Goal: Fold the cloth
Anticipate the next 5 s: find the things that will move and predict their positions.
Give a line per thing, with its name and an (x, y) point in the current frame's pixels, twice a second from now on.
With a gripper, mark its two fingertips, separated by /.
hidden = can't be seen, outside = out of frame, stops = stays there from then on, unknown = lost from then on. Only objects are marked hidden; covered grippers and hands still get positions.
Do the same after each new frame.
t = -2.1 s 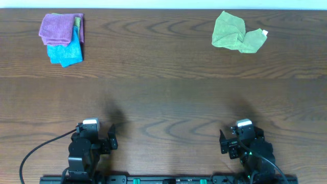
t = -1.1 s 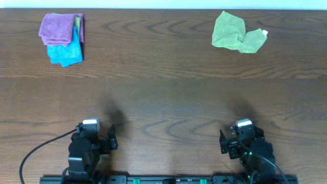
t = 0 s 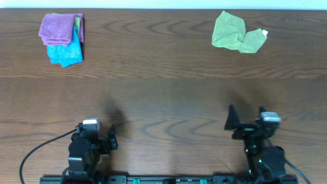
green cloth: (237, 35) (237, 35) (237, 35) (237, 35) (237, 35) (237, 34) (238, 31) (238, 28) (246, 40) (249, 56) (191, 99)
robot's right gripper: (232, 105)/(259, 107) (265, 75)/(283, 90) (238, 19)/(256, 30) (221, 38)/(237, 46) (226, 42)/(235, 46) (230, 41)/(240, 45) (233, 46)/(233, 46) (234, 18)/(234, 18) (219, 46)/(219, 46) (232, 46)/(232, 46) (177, 72)/(204, 62)

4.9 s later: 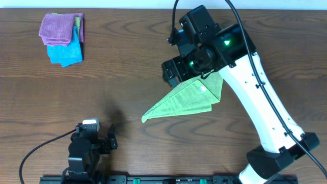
green cloth: (191, 99) (191, 99) (191, 99) (192, 98) (172, 37) (152, 76) (152, 76) (153, 79) (153, 81) (152, 93) (184, 21)
robot's right gripper: (165, 78)/(191, 69) (196, 92)/(213, 83) (194, 89)/(207, 78) (197, 92)/(198, 92) (175, 36)/(175, 36) (169, 77)/(185, 64) (161, 93)/(171, 80) (168, 91)/(168, 91) (165, 93)/(165, 93) (158, 95)/(158, 95) (192, 20)/(192, 20)

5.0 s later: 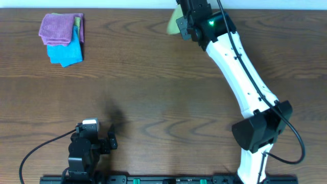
green cloth: (184, 21) (154, 97) (154, 97) (154, 97) (154, 97) (154, 97) (156, 95) (164, 90) stops
robot's right gripper: (192, 20)/(192, 20) (140, 88)/(158, 67) (173, 82)/(173, 82) (190, 94)/(190, 94) (199, 78)/(199, 78) (196, 97)/(196, 97) (196, 87)/(196, 87) (201, 55)/(201, 55) (201, 48)/(201, 48) (197, 70)/(197, 70) (201, 75)/(201, 75)

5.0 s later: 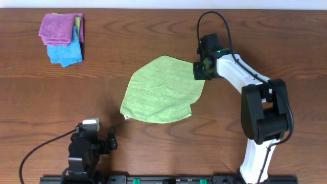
green cloth: (164, 90) (168, 86) (179, 79) stops
robot's left gripper: (88, 126)/(113, 126) (88, 126)/(113, 126) (88, 126)/(113, 126) (88, 126)/(113, 126) (88, 126)/(113, 126) (94, 123)/(116, 120) (110, 106)/(125, 104) (114, 84)/(135, 84) (124, 75)/(143, 76) (134, 79)/(150, 79) (141, 77)/(156, 76)
robot's right gripper: (201, 75)/(201, 75) (200, 64)/(200, 64) (206, 53)/(206, 53) (210, 50)/(227, 50) (225, 53)/(248, 50) (216, 125)/(242, 118) (209, 127)/(236, 119) (204, 120)/(230, 113) (206, 113)/(233, 107) (204, 110)/(231, 104) (204, 109)/(231, 104)

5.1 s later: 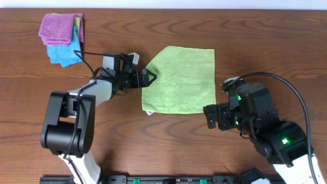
robot's left gripper: (141, 78)/(156, 77) (147, 70)/(160, 68) (153, 51)/(164, 49) (155, 50)/(165, 48) (155, 50)/(165, 48) (155, 50)/(165, 48) (153, 49)/(165, 47) (150, 57)/(163, 55) (151, 63)/(164, 61) (157, 64)/(168, 60) (161, 62)/(169, 56)
robot's right gripper: (204, 109)/(232, 104) (204, 108)/(231, 102) (205, 107)/(232, 102) (208, 99)/(208, 99) (202, 105)/(202, 105) (199, 109)/(199, 109) (194, 122)/(194, 122) (203, 122)/(203, 122) (212, 113)/(212, 113) stops

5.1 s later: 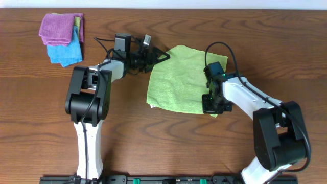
robot's left gripper: (161, 63)/(170, 57) (162, 71)/(169, 62) (168, 64)/(175, 55) (168, 50)/(176, 42) (160, 42)/(168, 35) (160, 22)/(166, 18) (162, 25)/(166, 21) (151, 29)/(160, 25) (124, 15)/(144, 19) (140, 34)/(166, 50) (114, 73)/(143, 92)
robot's right gripper: (212, 112)/(212, 112) (212, 112)/(212, 112) (211, 111)/(211, 111) (212, 114)/(212, 114) (212, 114)/(212, 114) (213, 90)/(213, 90) (223, 88)/(223, 88) (239, 77)/(239, 77) (242, 76)/(242, 76) (255, 106)/(294, 106) (250, 126)/(286, 125)

